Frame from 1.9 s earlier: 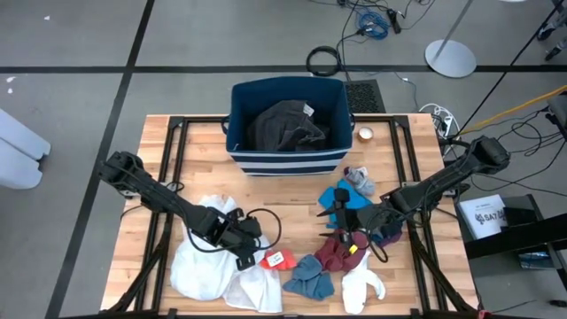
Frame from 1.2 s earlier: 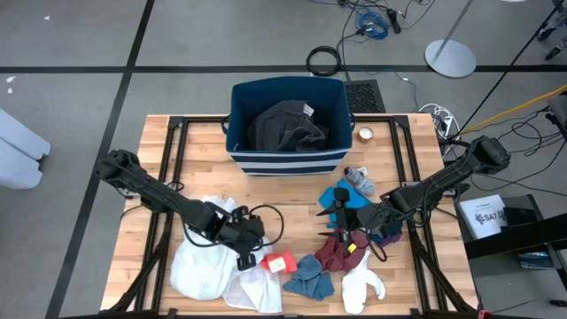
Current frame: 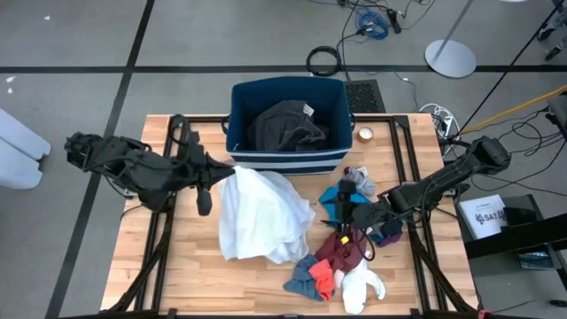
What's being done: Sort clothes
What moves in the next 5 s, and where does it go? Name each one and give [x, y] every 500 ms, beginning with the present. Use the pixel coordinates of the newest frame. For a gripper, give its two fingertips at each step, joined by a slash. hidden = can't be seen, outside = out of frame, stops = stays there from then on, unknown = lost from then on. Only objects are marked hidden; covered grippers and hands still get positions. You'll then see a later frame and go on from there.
large white garment: [263, 215] [264, 222] [262, 224] [261, 225] [262, 223] [264, 220] [273, 225] [277, 233] [282, 237] stops
robot's left gripper: [238, 170]/[238, 170] [239, 209]/[239, 209] [234, 217]/[234, 218] [233, 227]/[233, 227] [227, 237]/[227, 237] [225, 239]/[225, 239] [246, 261]/[246, 263] [239, 276]/[240, 287] [244, 260]/[242, 273] [236, 219]/[240, 230] [235, 206]/[238, 217]
robot's right gripper: [321, 220]/[322, 204] [322, 228]/[321, 213] [306, 211]/[310, 198] [302, 212]/[306, 201] [299, 210]/[299, 209] [305, 174]/[306, 174] [332, 194]/[332, 194] [348, 213]/[348, 213] [360, 223]/[360, 223] [372, 240]/[372, 240] [378, 249]/[378, 249]

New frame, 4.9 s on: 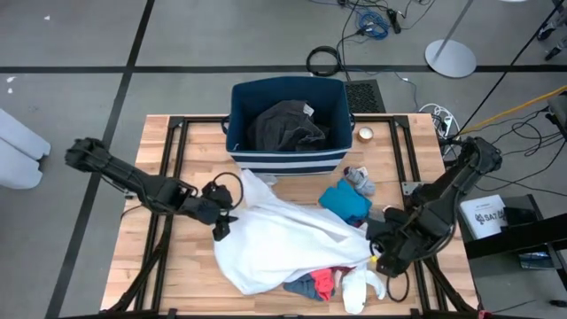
large white garment: [284, 239] [286, 240] [287, 241] [286, 240] [284, 233] [276, 223] [275, 223] [276, 227] stops
robot's left gripper: [235, 208]/[238, 219] [235, 207]/[237, 218] [242, 216]/[244, 224] [246, 218]/[246, 219] [247, 200]/[247, 200] [239, 179]/[239, 179] [239, 183]/[239, 183] [241, 241]/[241, 241] [247, 262]/[247, 262] [263, 254]/[262, 262] [263, 234]/[261, 246]
robot's right gripper: [377, 248]/[377, 248] [378, 250]/[378, 250] [380, 253]/[380, 253] [378, 253]/[378, 252] [373, 250]/[373, 241] [366, 243]/[366, 229] [365, 242]/[366, 228] [335, 232]/[337, 218] [308, 210]/[311, 197] [310, 210]/[313, 198] [306, 216]/[309, 204]

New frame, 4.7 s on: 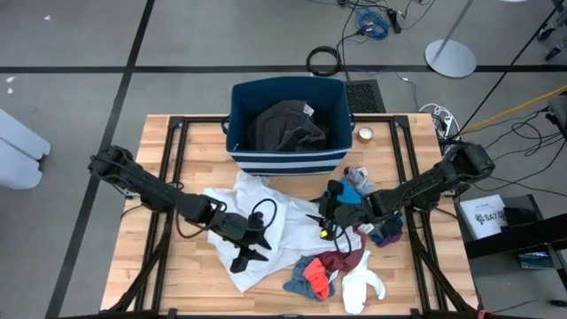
large white garment: [273, 230] [273, 230] [273, 230] [273, 230] [273, 231] [272, 234] [271, 241] [269, 244] stops
robot's left gripper: [271, 249]/[267, 260] [261, 232]/[258, 244] [258, 228]/[255, 239] [258, 229]/[255, 240] [256, 224]/[253, 233] [244, 243]/[244, 243] [234, 262]/[234, 262] [243, 272]/[243, 272] [238, 277]/[238, 277] stops
robot's right gripper: [307, 214]/[309, 202] [308, 216]/[310, 204] [308, 216]/[310, 204] [308, 216]/[310, 204] [308, 216]/[310, 204] [293, 216]/[295, 203] [280, 221]/[282, 209] [261, 229]/[263, 217] [259, 225]/[261, 213] [258, 228]/[260, 218] [262, 220]/[262, 219]

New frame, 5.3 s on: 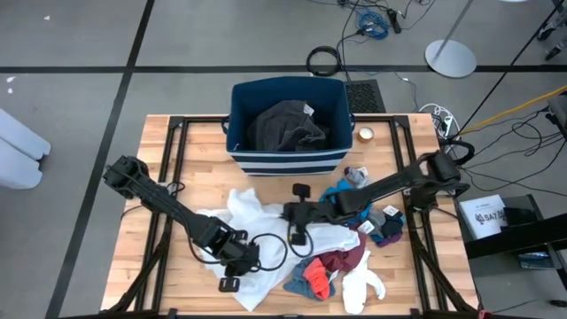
large white garment: [269, 244] [273, 245] [279, 243] [281, 242] [281, 242] [282, 242] [286, 236] [296, 235] [307, 239] [305, 242] [301, 245]
robot's left gripper: [244, 269]/[243, 274] [251, 245]/[251, 254] [252, 225]/[254, 234] [254, 230]/[255, 239] [254, 231]/[255, 240] [253, 232]/[254, 241] [254, 225]/[256, 234] [256, 226]/[257, 236] [265, 247]/[265, 257] [253, 271]/[253, 280] [258, 250]/[257, 260]
robot's right gripper: [280, 216]/[280, 216] [315, 227]/[315, 227] [325, 233]/[325, 232] [317, 230]/[319, 216] [308, 225]/[313, 207] [304, 220]/[304, 219] [306, 193]/[306, 193] [361, 211]/[361, 211] [376, 258]/[377, 257] [383, 269]/[385, 257] [323, 233]/[323, 222]

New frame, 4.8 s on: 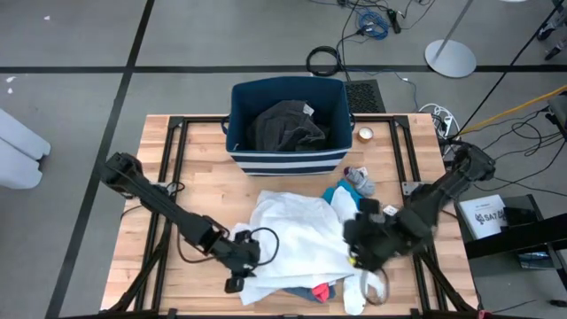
large white garment: [302, 245] [300, 245] [299, 245] [300, 246] [305, 254] [307, 257] [307, 257] [308, 258] [308, 259] [305, 256] [299, 250]
red sock: [319, 283] [319, 283] [319, 283] [319, 283] [327, 293] [333, 298] stops
grey-blue cloth: [308, 283] [308, 283] [308, 283] [309, 283] [314, 292] [318, 297] stops
robot's left gripper: [256, 267]/[254, 277] [257, 231]/[258, 240] [259, 235]/[259, 243] [260, 233]/[260, 238] [266, 240]/[266, 240] [267, 247]/[267, 248] [280, 222]/[282, 227] [284, 239]/[286, 243] [283, 257]/[283, 258] [284, 234]/[284, 234] [258, 196]/[258, 196]
robot's right gripper: [344, 238]/[346, 226] [302, 232]/[302, 222] [301, 236]/[300, 226] [306, 234]/[306, 233] [353, 282]/[353, 282] [355, 285]/[354, 278] [358, 284]/[356, 271] [357, 283]/[355, 270] [356, 281]/[355, 268] [343, 258]/[342, 245] [333, 227]/[333, 214]

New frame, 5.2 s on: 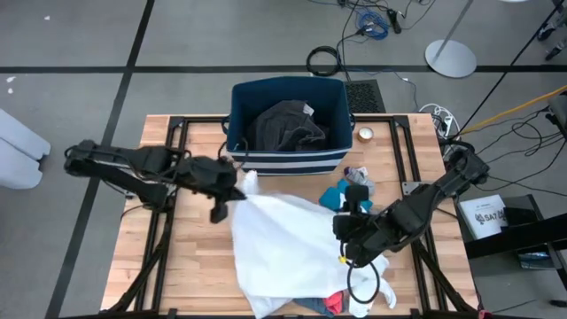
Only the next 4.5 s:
large white garment: [297, 246] [301, 251] [304, 255] stops
robot's left gripper: [245, 199]/[245, 199] [234, 258]/[234, 258] [235, 273]/[235, 273] [244, 270]/[244, 270] [240, 274]/[240, 274] [237, 275]/[237, 275] [239, 268]/[239, 273] [236, 238]/[236, 243] [232, 236]/[233, 240] [235, 233]/[237, 243]
robot's right gripper: [335, 224]/[335, 211] [334, 237]/[336, 226] [345, 269]/[343, 257] [303, 221]/[303, 210] [291, 220]/[293, 211] [295, 223]/[298, 214] [302, 217]/[302, 217] [316, 229]/[316, 229] [322, 231]/[322, 231] [325, 229]/[325, 229]

